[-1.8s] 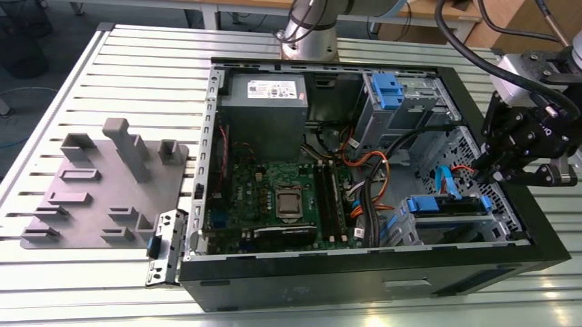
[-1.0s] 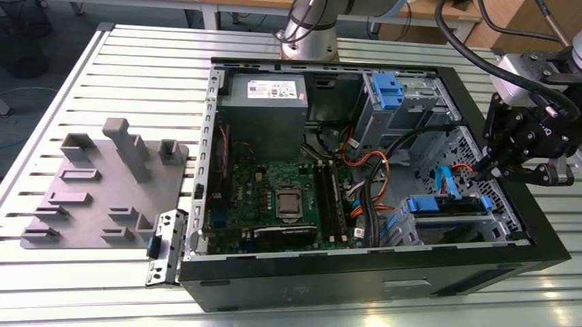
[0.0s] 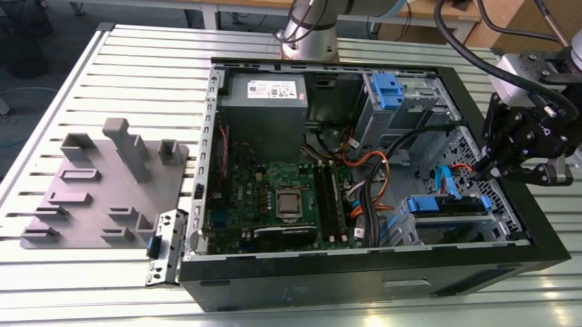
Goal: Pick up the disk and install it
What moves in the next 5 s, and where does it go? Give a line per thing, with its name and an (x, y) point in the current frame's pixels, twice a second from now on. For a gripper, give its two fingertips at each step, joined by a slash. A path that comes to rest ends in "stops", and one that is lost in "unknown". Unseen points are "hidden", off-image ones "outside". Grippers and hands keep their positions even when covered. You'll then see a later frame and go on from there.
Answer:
orange and black SATA power cable: (458, 165) (455, 165) (453, 167) (455, 170) (456, 173) (458, 176) stops
black robot gripper: (471, 170)/(473, 176) (467, 170)/(468, 177) (465, 173)/(467, 179) (467, 179)/(469, 185) (470, 183)/(471, 190) (472, 186)/(474, 193) (473, 189)/(475, 195) (473, 191)/(475, 198) stops

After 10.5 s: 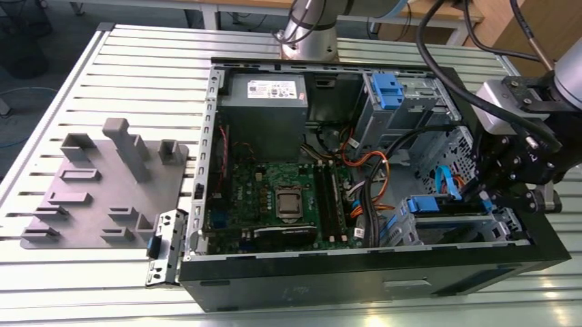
black robot gripper: (461, 190)/(463, 196) (460, 190)/(462, 197) (460, 191)/(462, 197) (460, 191)/(461, 197) (459, 191)/(461, 197) (459, 190)/(462, 199) (458, 189)/(464, 201) (461, 186)/(467, 199) (465, 183)/(471, 197) (468, 179)/(475, 194) (471, 176)/(478, 192)

